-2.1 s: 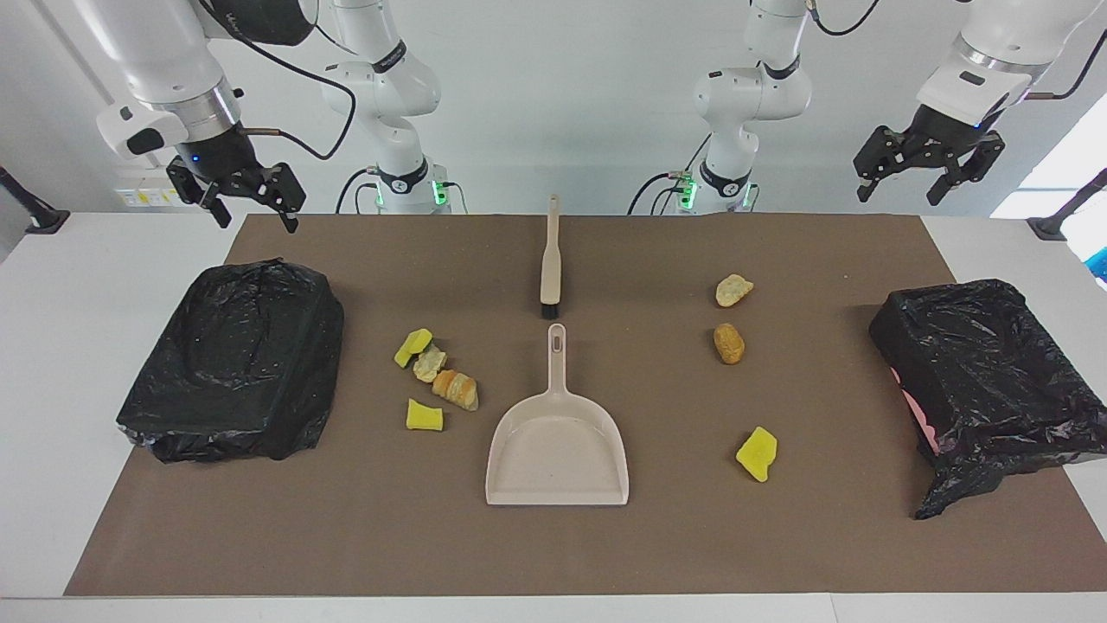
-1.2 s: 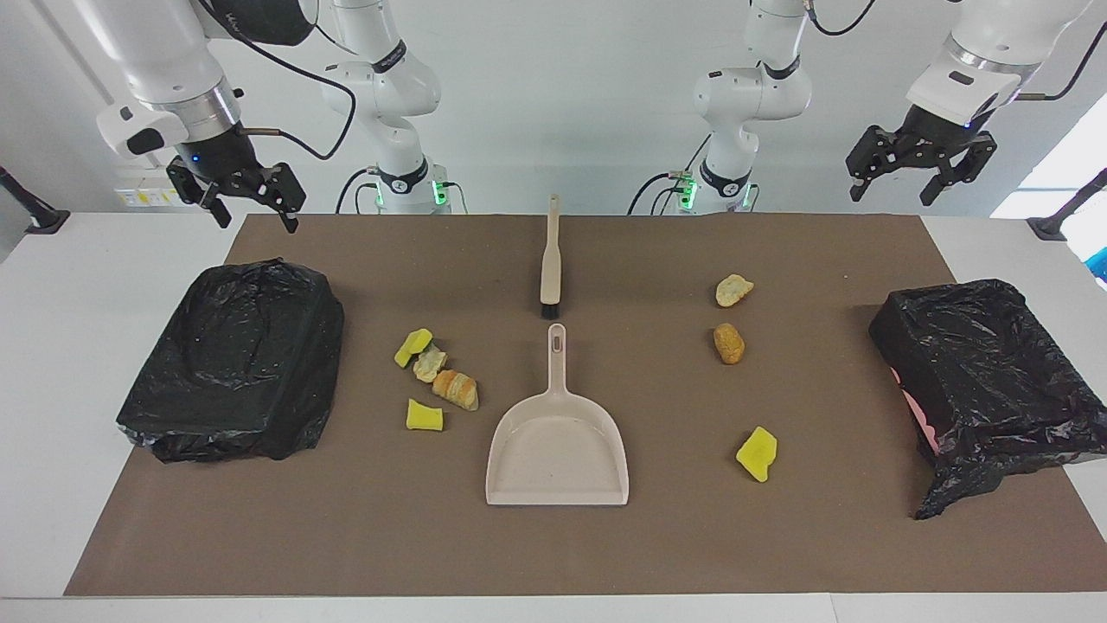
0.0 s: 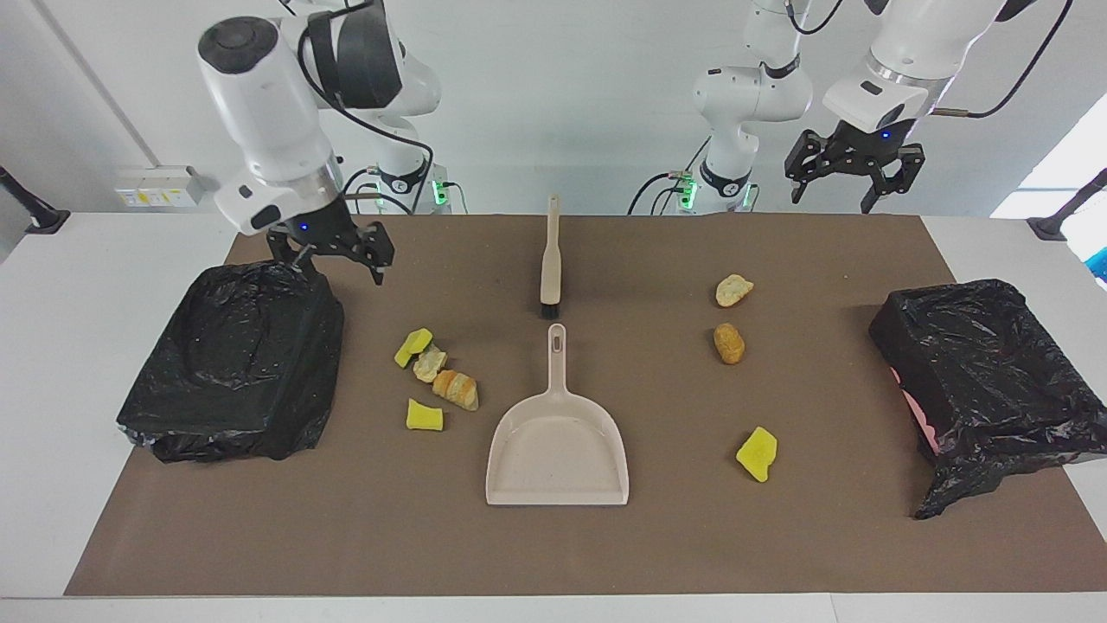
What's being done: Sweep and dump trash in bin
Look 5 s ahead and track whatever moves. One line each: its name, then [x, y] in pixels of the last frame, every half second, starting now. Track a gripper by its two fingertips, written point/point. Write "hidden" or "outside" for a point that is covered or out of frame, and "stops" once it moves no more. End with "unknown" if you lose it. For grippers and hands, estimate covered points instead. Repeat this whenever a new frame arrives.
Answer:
beige dustpan: [557, 441] [557, 441] [557, 441] [557, 441] [555, 438] [545, 422] [535, 406] [528, 386] [528, 384] [537, 366] [558, 353]
beige hand brush with black bristles: [552, 263] [552, 263] [552, 263] [552, 263] hidden hidden [552, 263] [552, 263] [552, 263] [599, 279] [692, 329]
robot's left gripper: [798, 199]/[863, 207] [766, 195]/[828, 204] [666, 198]/[719, 205] [600, 194]/[647, 199] [556, 212]/[598, 216] [538, 217]/[576, 222] [539, 217]/[569, 221] [540, 223]/[566, 226] [548, 223]/[559, 224] [597, 228]/[609, 227] [684, 272]/[698, 272]
robot's right gripper: [317, 280]/[378, 281] [433, 364]/[488, 365] [515, 378]/[565, 376] [530, 374]/[578, 371] [543, 376]/[560, 375] [517, 387]/[533, 381] [473, 352]/[487, 341] [462, 344]/[473, 331] [460, 340]/[471, 327] [472, 331]/[482, 318] [492, 322]/[501, 309]

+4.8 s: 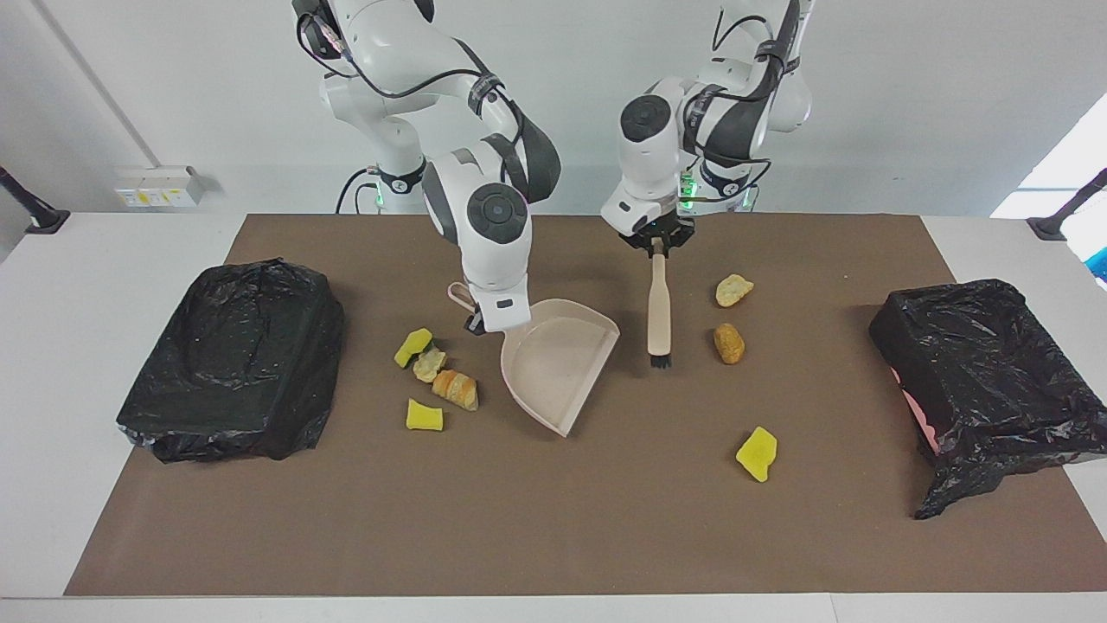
beige dustpan: [550, 355] [572, 350] [595, 345] [615, 336] [633, 327] [634, 322] [629, 316] [622, 313] [617, 308] [612, 303] [610, 298]
beige hand brush with black bristles: [659, 305] [755, 377] [787, 402] [806, 423] [821, 441] [781, 409] [714, 353] [689, 313] [757, 294] [780, 278] [778, 288]
yellow sponge chunk: [756, 453] [756, 453] [756, 453] [756, 453] [755, 452] [734, 416] [675, 360] [643, 336] [643, 328] [641, 320] [637, 318]
robot's left gripper: [653, 257]/[666, 257] [744, 315]/[759, 316] [821, 370]/[837, 375] [850, 391]/[865, 399] [828, 388]/[841, 397] [801, 356]/[812, 366] [742, 302]/[751, 312] [712, 261]/[724, 268] [752, 236]/[765, 237] [754, 227]/[765, 224] [747, 251]/[758, 248]
robot's right gripper: [486, 325]/[496, 312] [508, 321]/[516, 308] [547, 318]/[554, 306] [567, 310]/[574, 298] [579, 300]/[585, 289] [578, 296]/[584, 284] [570, 292]/[576, 280] [565, 291]/[571, 279] [558, 298]/[561, 285] [555, 298]/[557, 285] [552, 285]/[555, 273]

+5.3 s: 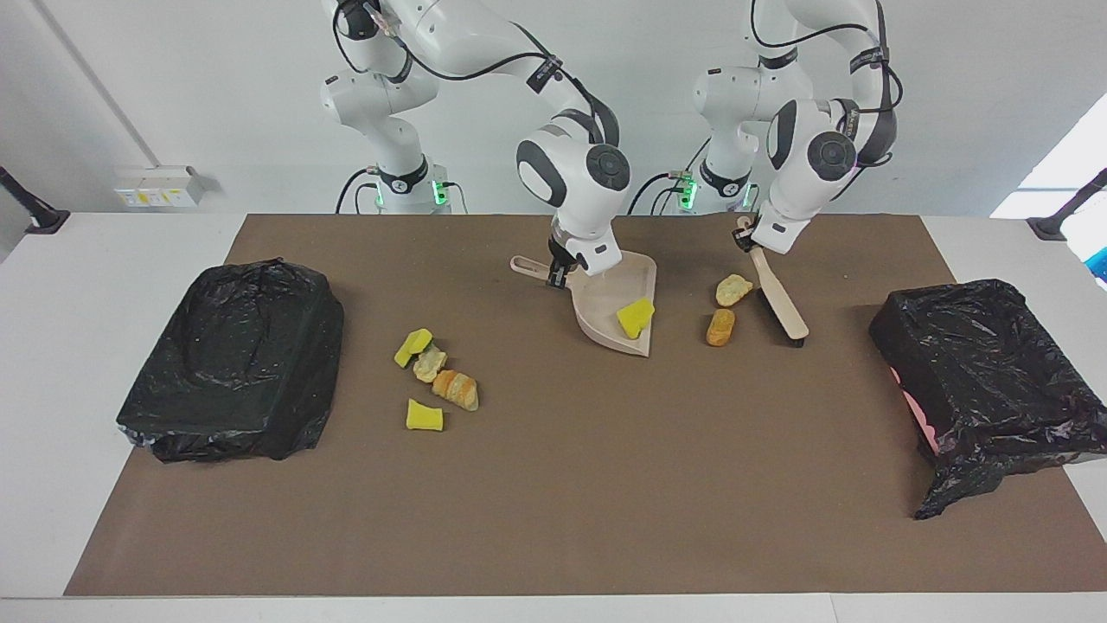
beige dustpan: [609, 296] [608, 296] [607, 296] [607, 295] [609, 291] [610, 290] [607, 289] [607, 290] [607, 292] [548, 299] [402, 310]
beige hand brush with black bristles: [777, 294] [733, 298] [693, 282] [675, 265] [725, 261] [725, 279] [657, 304] [670, 304] [680, 305] [666, 298] [635, 274]
yellow sponge chunk: [635, 317] [632, 318] [609, 312] [589, 306] [594, 305] [595, 303] [588, 298] [588, 298] [585, 297] [521, 300] [371, 308]
brown nugget: [720, 327] [708, 326] [652, 303] [603, 282] [606, 280] [607, 280] [604, 279] [604, 279] [604, 279] [547, 284] [406, 293]
pale bread piece: [733, 289] [722, 279] [721, 288] [722, 297] [720, 293] [702, 300] [616, 320] [615, 321] [610, 324] [540, 332] [386, 345]
robot's left gripper: [740, 253]/[752, 251] [698, 248]/[710, 249] [642, 236]/[653, 239] [670, 213]/[682, 212] [703, 216]/[713, 210] [694, 240]/[704, 236] [626, 262]/[637, 261] [651, 256]/[663, 255] [660, 257]/[672, 256] [652, 257]/[664, 256] [597, 218]/[608, 217]
robot's right gripper: [553, 280]/[558, 268] [550, 278]/[555, 266] [550, 277]/[554, 266] [550, 278]/[554, 266] [554, 282]/[557, 270] [554, 282]/[556, 269] [550, 278]/[553, 266] [550, 278]/[553, 266] [549, 268]/[554, 257] [468, 261]/[478, 250] [320, 280]/[333, 268]

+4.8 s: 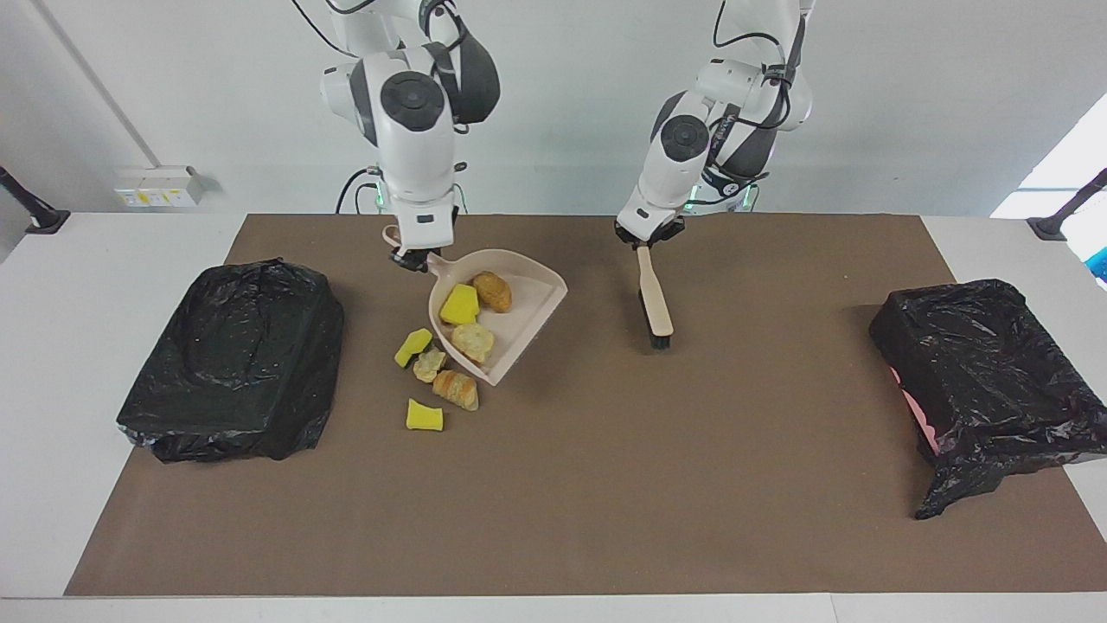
beige dustpan: [490, 308] [310, 312] [188, 310] [187, 315] [191, 314] [226, 290] [336, 294] [395, 338] [582, 425] [608, 425] [620, 424]
beige hand brush with black bristles: [652, 292] [617, 255] [595, 234] [595, 237] [595, 239] [597, 241] [597, 241] [597, 241] hidden hidden hidden
yellow sponge chunk: [458, 306] [279, 311] [168, 309] [225, 314] [255, 318] [259, 310] [237, 311] stops
brown nugget: [491, 291] [317, 296] [213, 293] [296, 294] [296, 294] [296, 294] hidden [296, 294] stops
pale bread piece: [472, 343] [296, 347] [192, 346] [258, 357] [277, 344] stops
robot's left gripper: [621, 240]/[633, 239] [578, 196]/[589, 195] [579, 194]/[589, 194] [579, 199]/[589, 198] [580, 202]/[592, 201] [577, 229]/[615, 227] [652, 253]/[700, 254] [754, 245]/[812, 250] [839, 203]/[903, 208] [862, 210]/[928, 217] [864, 207]/[930, 214]
robot's right gripper: [401, 272]/[413, 260] [222, 280]/[236, 267] [96, 272]/[108, 257] [102, 286]/[107, 268] [131, 267]/[132, 248] [192, 227]/[200, 212] [303, 253]/[319, 245] [414, 322]/[432, 319] [563, 358]/[580, 357] [595, 358]/[611, 358] [612, 358]/[628, 358]

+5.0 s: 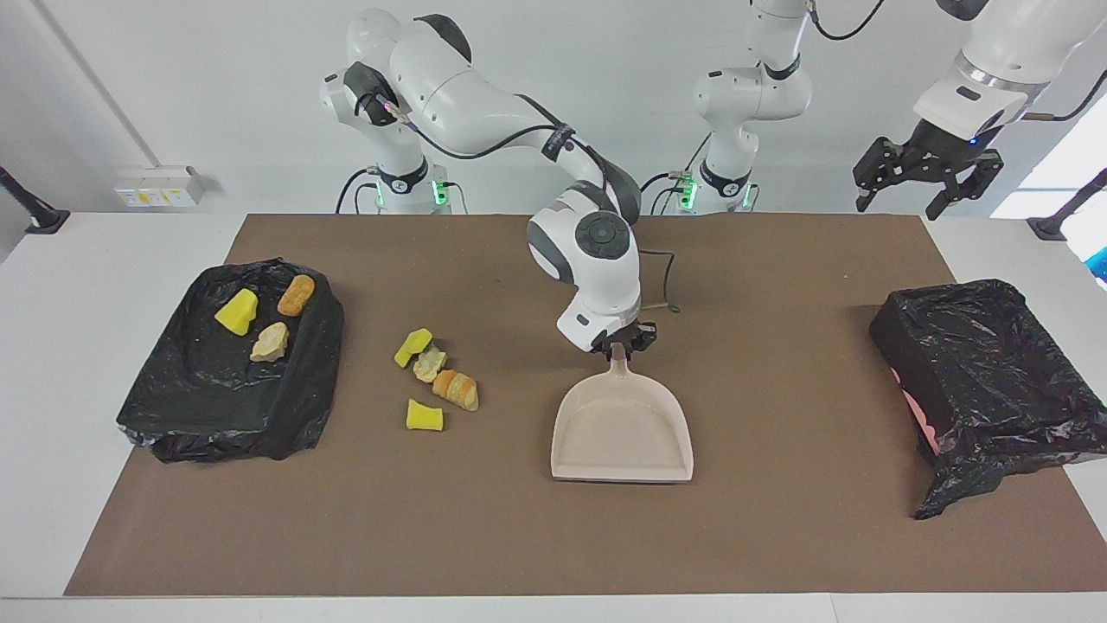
beige hand brush with black bristles: hidden hidden hidden [597, 241] [597, 241] [597, 241] [597, 241] [589, 243] [553, 257] [473, 282] [397, 315]
robot's left gripper: [864, 207]/[930, 214] [863, 206]/[929, 213] [861, 206]/[926, 213] [861, 210]/[928, 217] [805, 248]/[870, 259] [708, 295]/[766, 305] [622, 324]/[673, 330] [600, 345]/[648, 349] stops
robot's right gripper: [611, 359]/[627, 358] [590, 356]/[638, 355] [575, 333]/[625, 333] [569, 252]/[617, 251] [574, 203]/[616, 199] [569, 200]/[607, 195] [576, 200]/[597, 197] [575, 205]/[585, 205] [507, 209]/[520, 209] [417, 253]/[431, 255] [387, 266]/[400, 268]

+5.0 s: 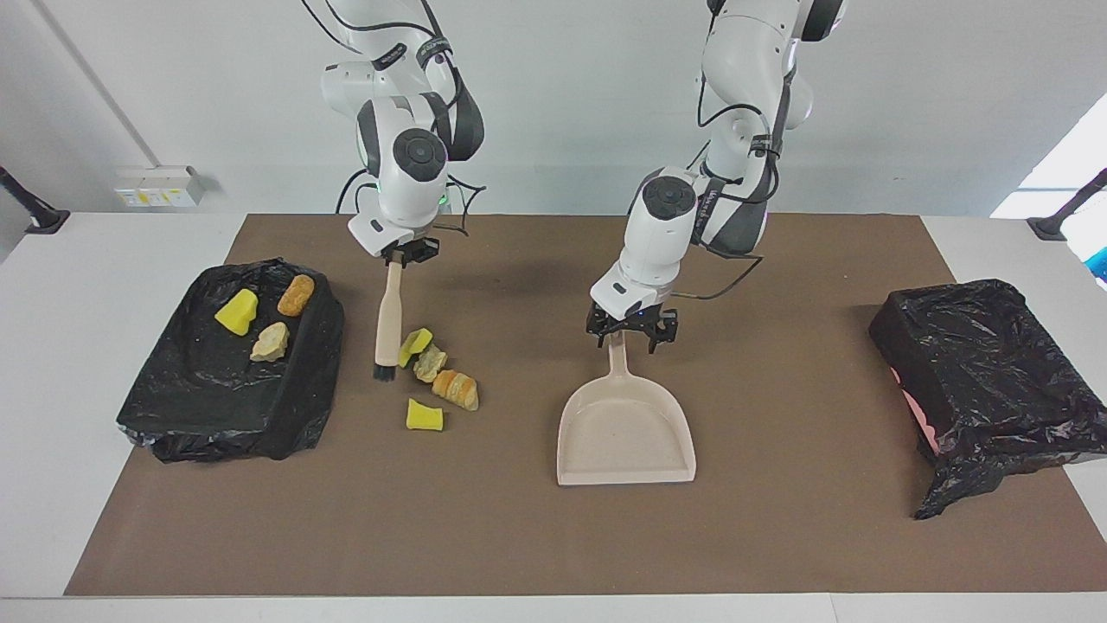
beige dustpan: [624, 424] [619, 424] [629, 411] [641, 377] [629, 368] [610, 353] [610, 337] [616, 337] [623, 333] [631, 325] [631, 320]
beige hand brush with black bristles: [389, 318] [406, 339] [425, 337] [425, 332] [407, 351] [431, 379] [523, 340] [540, 300] [509, 278] [518, 286] [574, 292]
yellow sponge chunk: [413, 346] [422, 339] [450, 340] [479, 341] [481, 343] [490, 339] [535, 316] [546, 302] [551, 305] [555, 305] [597, 311]
pale bread piece: [429, 363] [432, 362] [457, 364] [484, 365] [484, 365] [494, 361] [550, 337] [596, 315] [607, 308] [619, 301] [619, 296]
small croissant: [455, 389] [455, 389] [473, 397] [496, 407] [496, 407] [507, 404] [570, 390] [600, 383] [602, 376] [607, 365] [607, 358]
yellow sponge chunk: [424, 415] [424, 415] [427, 419] [432, 421] [434, 420] [459, 410] [555, 370] [610, 346] [618, 343] [628, 334] [628, 327]
robot's left gripper: [605, 347]/[644, 351] [615, 349]/[631, 351] [655, 325]/[670, 331] [685, 311]/[698, 321] [667, 306]/[677, 317] [663, 294]/[672, 305] [666, 291]/[675, 303] [669, 295]/[677, 307] [692, 303]/[697, 315] [699, 297]/[704, 309] [698, 294]/[702, 306]
robot's right gripper: [387, 268]/[400, 269] [401, 281]/[414, 281] [447, 282]/[459, 282] [407, 270]/[421, 270] [388, 324]/[401, 324] [453, 311]/[465, 310] [528, 278]/[539, 274] [538, 250]/[550, 246] [489, 212]/[502, 211] [506, 235]/[518, 234] [579, 244]/[590, 243]

